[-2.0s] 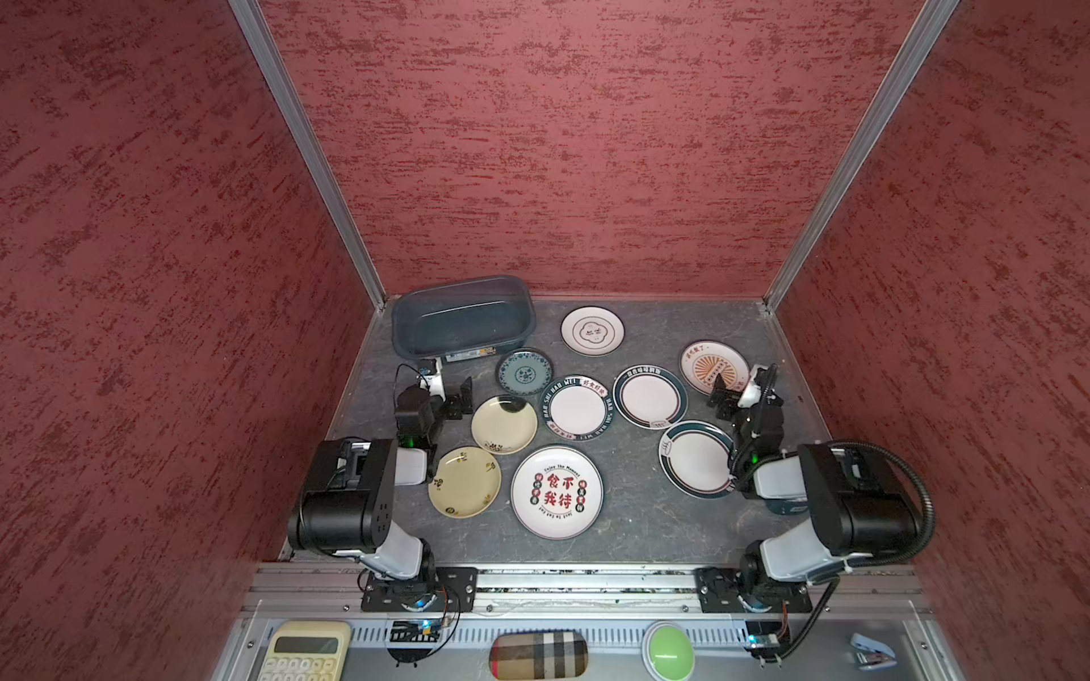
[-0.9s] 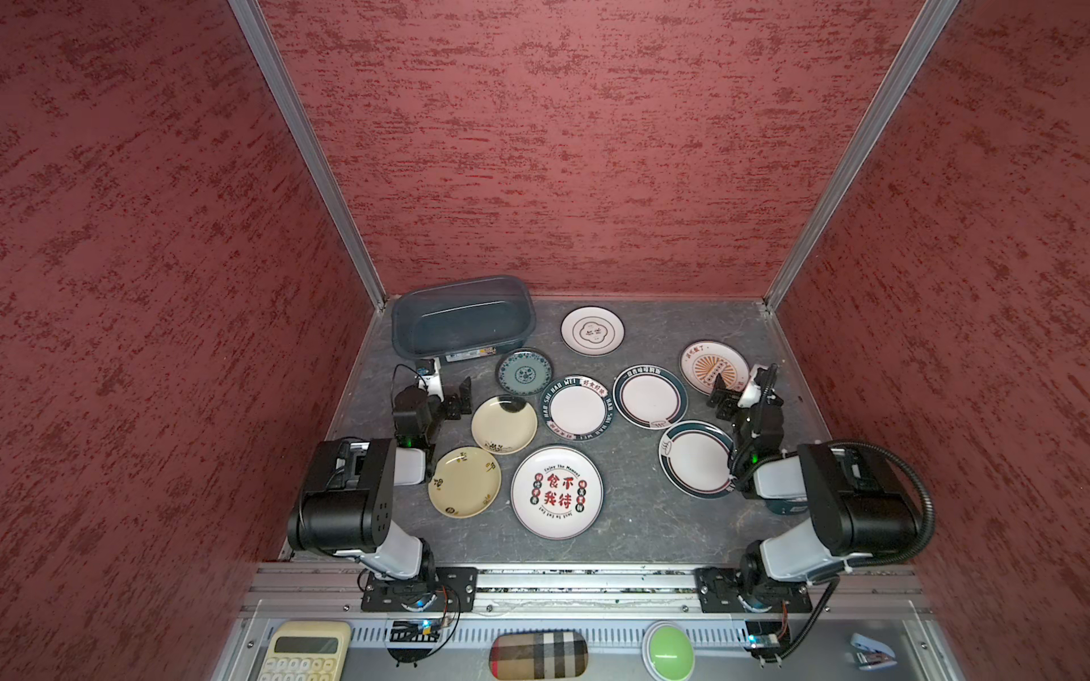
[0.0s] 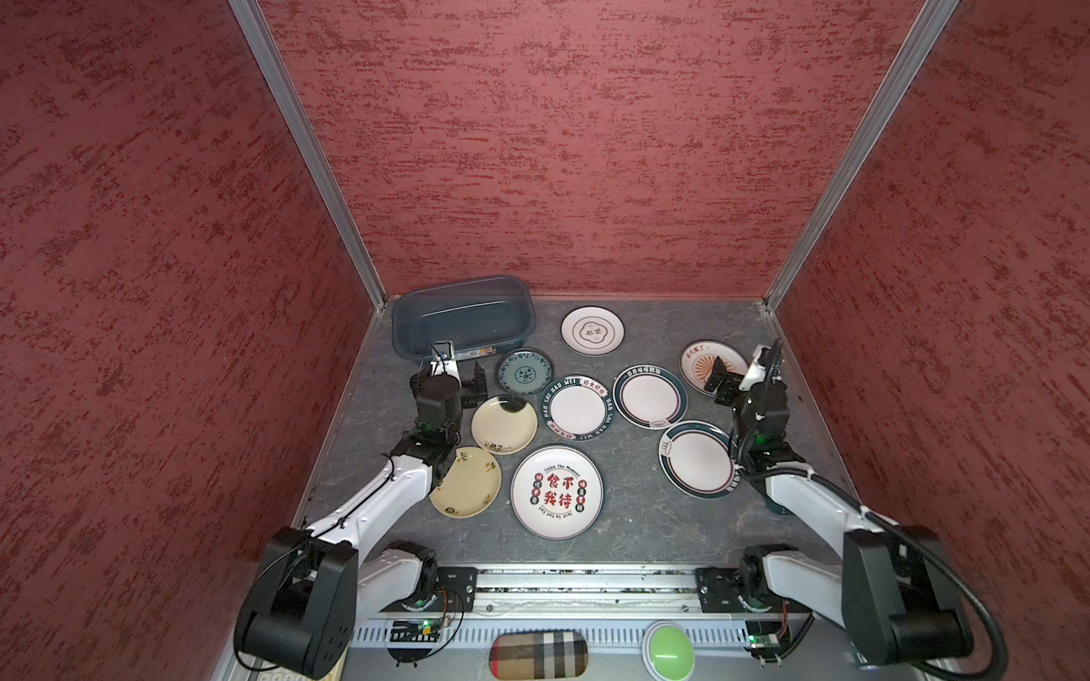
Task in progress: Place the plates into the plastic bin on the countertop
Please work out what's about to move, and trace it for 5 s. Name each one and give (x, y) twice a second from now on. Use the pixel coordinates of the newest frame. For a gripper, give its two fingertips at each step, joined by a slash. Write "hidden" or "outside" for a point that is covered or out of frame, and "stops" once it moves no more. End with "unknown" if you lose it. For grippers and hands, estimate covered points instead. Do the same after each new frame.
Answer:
white plate with red characters: (557, 490) (557, 490) (557, 490) (557, 490) (557, 490) (557, 490) (557, 490) (560, 485) (573, 469) (584, 438) (589, 414)
robot's left gripper: (431, 368)/(475, 364) (443, 391)/(485, 387) (479, 411)/(515, 411) (493, 442)/(523, 442) (493, 449)/(522, 446) (494, 453)/(523, 447) (496, 452)/(524, 447) (496, 453)/(524, 447) (499, 453)/(527, 448) (513, 446)/(540, 445) (533, 423)/(558, 422)
robot's right gripper: (720, 359)/(762, 371) (694, 370)/(726, 385) (646, 428)/(675, 436) (613, 473)/(638, 476) (599, 476)/(614, 477) (595, 480)/(602, 480) (596, 479)/(597, 479) (600, 472)/(601, 472) (612, 457)/(613, 457) (626, 431)/(627, 432) (630, 413)/(631, 414)

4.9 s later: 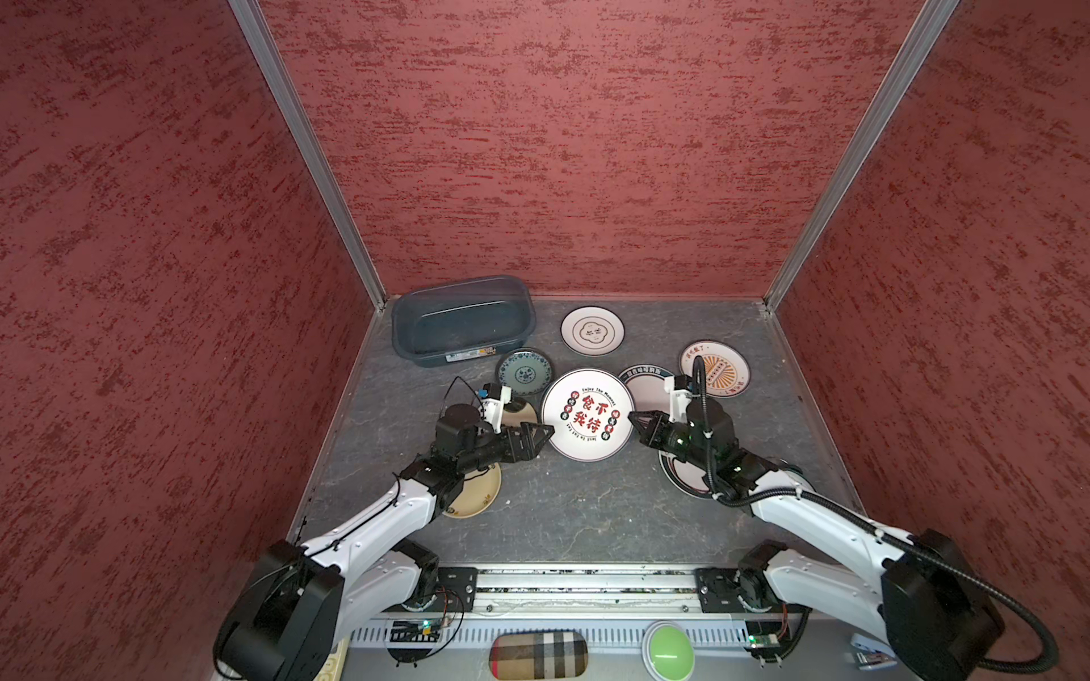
white plate with red characters: (589, 414) (589, 413) (588, 412) (579, 400) (567, 385) (521, 329) (453, 310) (452, 318) (451, 325) (460, 330) (465, 334)
robot's left gripper: (527, 431)/(553, 430) (555, 411)/(568, 410) (560, 405)/(564, 405) (559, 404)/(560, 404) (539, 375)/(541, 375) (495, 327)/(496, 326) (429, 312)/(431, 311) (418, 313)/(420, 312) (428, 326)/(429, 325) (424, 329)/(437, 319) (419, 326)/(451, 308)

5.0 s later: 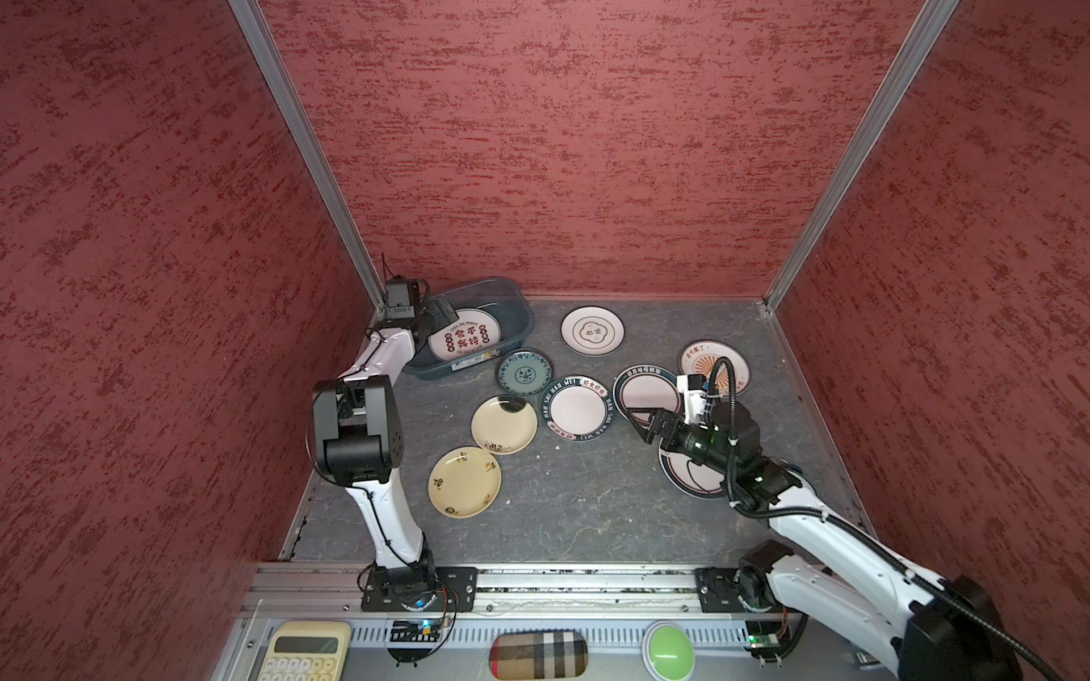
robot's left gripper: (419, 326)/(451, 308) (432, 325)/(466, 309) (455, 344)/(492, 332) (471, 393)/(506, 383) (481, 384)/(514, 376) (487, 379)/(518, 372) (499, 378)/(528, 374) stops
robot's right gripper: (627, 411)/(649, 417) (630, 413)/(655, 420) (631, 400)/(661, 405) (658, 392)/(694, 402) (691, 399)/(728, 416) (709, 414)/(741, 440) (711, 426)/(743, 453) (718, 443)/(750, 475) (716, 449)/(747, 481) (714, 448)/(743, 478) (708, 450)/(733, 476)

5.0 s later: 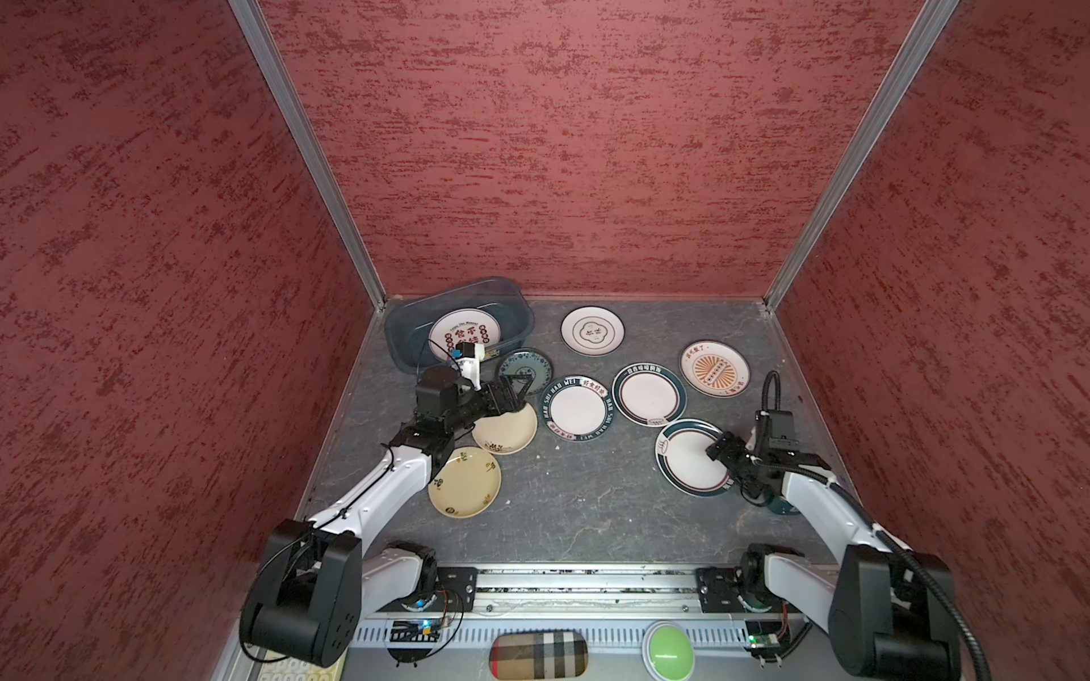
white plate with dark striped rim: (695, 456) (688, 453) (685, 453) (683, 453) (678, 446) (679, 444) (684, 444) (685, 439) (677, 422) (667, 395) (642, 377)
robot's left gripper: (504, 384)/(531, 379) (504, 384)/(530, 378) (514, 397)/(538, 393) (539, 415)/(559, 419) (545, 416)/(565, 422) (542, 413)/(564, 418) (542, 411)/(564, 415) (540, 400)/(564, 401) (537, 378)/(559, 373) (553, 386)/(574, 377) (573, 377)/(593, 370)
robot's right gripper: (708, 450)/(733, 476) (708, 451)/(725, 470) (710, 457)/(720, 469) (710, 460)/(718, 469) (710, 463)/(712, 466) (713, 460)/(714, 462) (721, 458)/(722, 459) (723, 451)/(723, 452) (714, 432)/(715, 433) (705, 405)/(705, 406) (679, 379)/(679, 380)

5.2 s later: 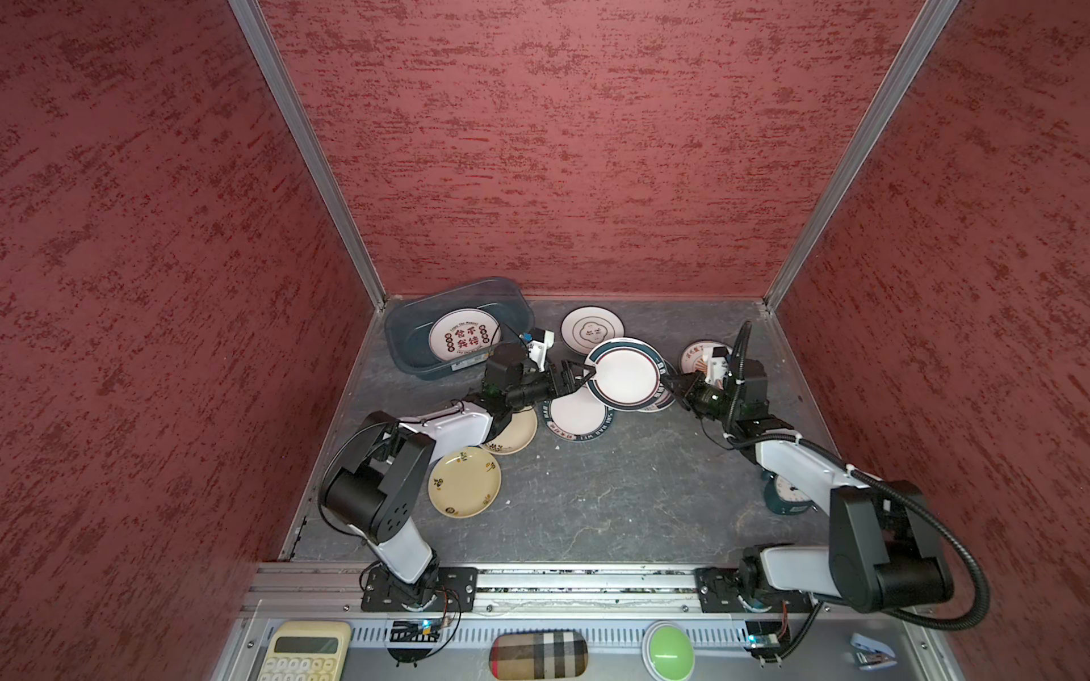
white plate with dark striped rim: (625, 373) (616, 367) (610, 373) (602, 374) (578, 363) (535, 351) (497, 336) (465, 310) (457, 313) (457, 325) (461, 332)
robot's left gripper: (576, 378)/(594, 371) (577, 371)/(587, 366) (579, 369)/(582, 368) (574, 371)/(575, 371) (549, 354)/(550, 353) (506, 347)/(507, 347) (469, 340)/(470, 339) (434, 311)/(435, 310) (438, 320)/(439, 319) (437, 325)/(438, 324) (436, 330)/(449, 321)
robot's right gripper: (663, 377)/(663, 378) (654, 372)/(654, 373) (645, 377)/(646, 378) (639, 370)/(648, 384) (638, 366)/(651, 383) (647, 369)/(662, 379) (650, 376)/(665, 383) (658, 378)/(675, 381) stops

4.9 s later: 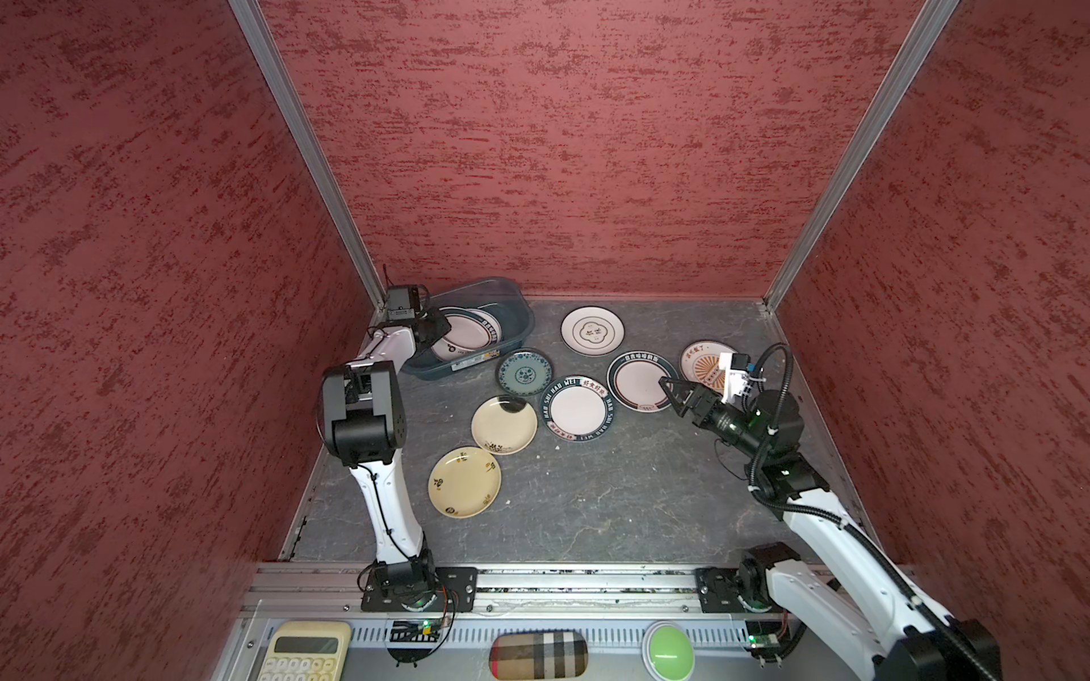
robot's left gripper: (438, 330)/(447, 322) (427, 337)/(456, 317) (430, 329)/(461, 312) (436, 329)/(473, 314) (470, 372)/(504, 360) (505, 375)/(533, 366) (514, 381)/(540, 371) stops
robot's right gripper: (661, 379)/(678, 387) (659, 377)/(676, 386) (656, 380)/(674, 389) (655, 387)/(676, 396) (646, 394)/(670, 406) (644, 404)/(664, 417) (656, 398)/(671, 413) (663, 397)/(672, 408) (668, 396)/(672, 401) (671, 397)/(672, 399) (675, 391)/(676, 392)

